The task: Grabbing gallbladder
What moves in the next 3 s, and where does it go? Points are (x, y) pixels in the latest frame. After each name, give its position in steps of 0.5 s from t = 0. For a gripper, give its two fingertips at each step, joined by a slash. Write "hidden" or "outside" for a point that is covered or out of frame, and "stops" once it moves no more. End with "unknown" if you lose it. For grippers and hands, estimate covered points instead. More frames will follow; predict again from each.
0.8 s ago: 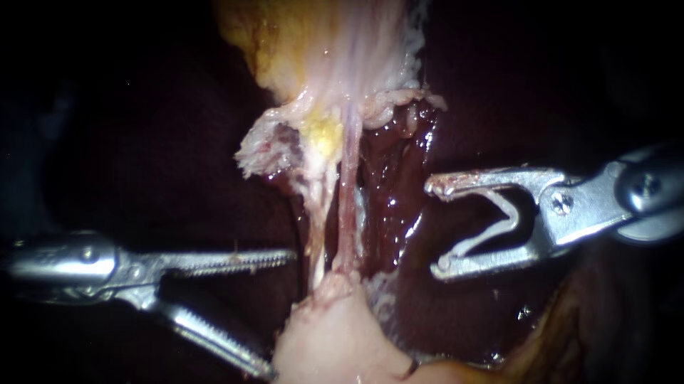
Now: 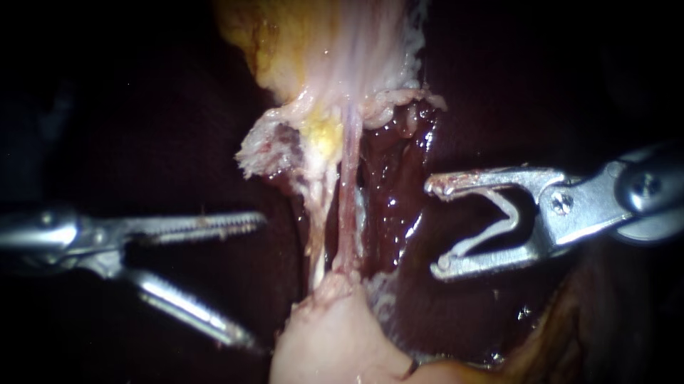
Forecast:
yellow-pink gallbladder: (324, 62) (324, 62) (324, 62) (329, 60) (325, 58) (318, 55) (303, 50)
left gripper: (265, 220)/(258, 347) (212, 132)/(221, 242) (248, 86)/(274, 185) (280, 108)/(303, 164) (276, 108)/(290, 142) (264, 102)/(269, 117) (227, 77)/(231, 87)

